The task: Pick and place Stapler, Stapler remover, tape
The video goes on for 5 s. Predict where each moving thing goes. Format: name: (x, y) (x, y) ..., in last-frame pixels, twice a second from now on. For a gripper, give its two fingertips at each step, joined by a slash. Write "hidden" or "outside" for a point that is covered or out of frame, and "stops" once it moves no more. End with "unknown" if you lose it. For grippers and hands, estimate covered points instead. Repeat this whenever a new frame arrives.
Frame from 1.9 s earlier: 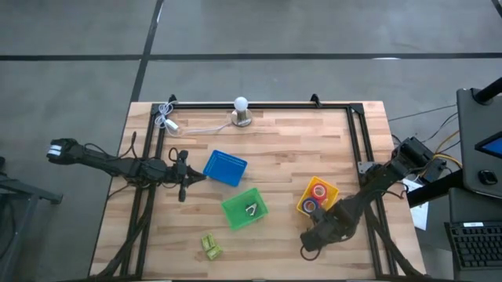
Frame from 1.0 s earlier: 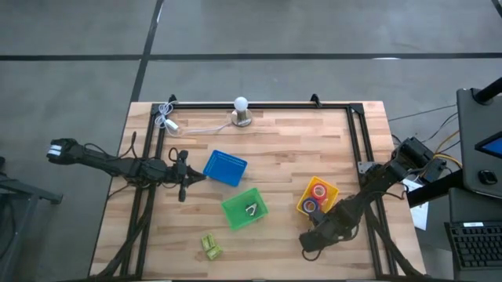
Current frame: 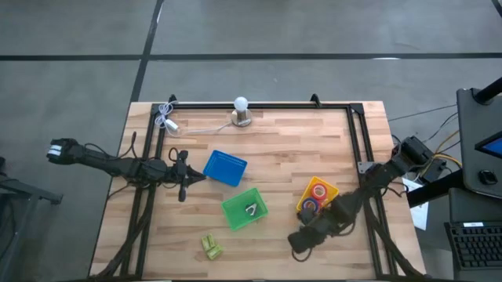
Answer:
robot's right gripper: (304, 247)/(304, 247) (278, 206)/(278, 206) (256, 193)/(256, 193) (255, 204)/(255, 204) (253, 204)/(256, 201) (268, 207)/(272, 201) (294, 231)/(296, 224) (311, 245)/(311, 237) (314, 241)/(313, 235) (306, 242)/(305, 236) (309, 240)/(308, 235)

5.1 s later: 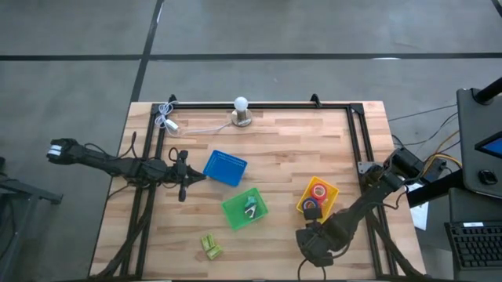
robot's right gripper: (309, 241)/(308, 236) (310, 241)/(309, 236) (310, 239)/(309, 238) (292, 236)/(292, 236) (267, 214)/(267, 213) (255, 206)/(255, 206) (253, 203)/(253, 203) (252, 200)/(252, 197) (244, 185)/(245, 183) (264, 165)/(264, 165) (309, 143)/(309, 143)

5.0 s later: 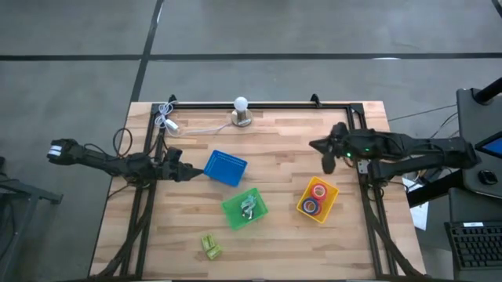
small green stapler: (211, 240) (211, 240) (211, 240) (211, 240) (211, 240) (211, 240) (211, 240) (212, 240) (211, 238) (202, 215) (215, 175)
robot's left gripper: (204, 172)/(203, 172) (205, 173)/(204, 173) (206, 179)/(206, 179) (199, 185)/(201, 191) (203, 216)/(210, 225) (201, 231)/(212, 235) (206, 237)/(217, 240) (210, 236)/(215, 238) (211, 233)/(212, 233) (201, 212)/(203, 212) (213, 167)/(214, 168)
robot's right gripper: (309, 143)/(309, 143) (310, 160)/(310, 160) (311, 164)/(311, 164) stops

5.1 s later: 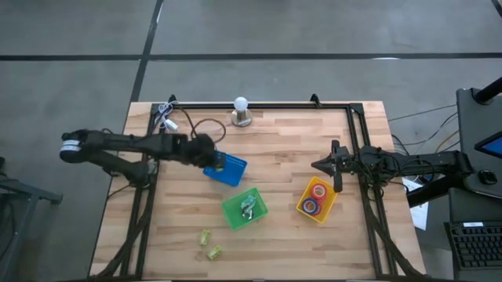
robot's left gripper: (217, 161)/(219, 161) (219, 153)/(221, 153) (219, 153)/(222, 154) (218, 164)/(225, 165) (207, 199)/(215, 201) (197, 229)/(208, 233) (197, 237)/(209, 242) (196, 236)/(208, 241) (196, 232)/(202, 235) (196, 225)/(201, 228) (196, 207)/(201, 209)

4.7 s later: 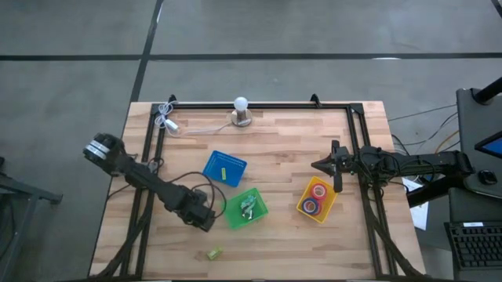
robot's left gripper: (193, 219)/(198, 221) (203, 190)/(208, 191) (221, 161)/(226, 162) (227, 167)/(231, 168) (227, 164)/(237, 166) (226, 189)/(231, 195) (214, 218)/(219, 226) (217, 237)/(221, 249) (213, 247)/(219, 258) (214, 245)/(218, 254) (216, 241)/(218, 245)

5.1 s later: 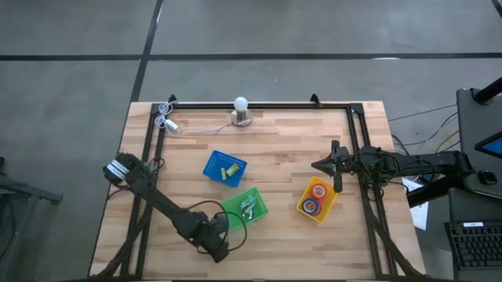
small green stapler: hidden hidden (222, 192) (223, 193) hidden hidden hidden hidden (232, 164) stops
robot's left gripper: (215, 238)/(218, 242) (205, 205)/(209, 208) (217, 159)/(219, 160) (213, 180)/(220, 183) (214, 189)/(228, 190) (216, 190)/(228, 192) (218, 191)/(220, 191) (223, 185)/(225, 185) (220, 168)/(225, 169) (221, 166)/(224, 169) (193, 159)/(193, 159)

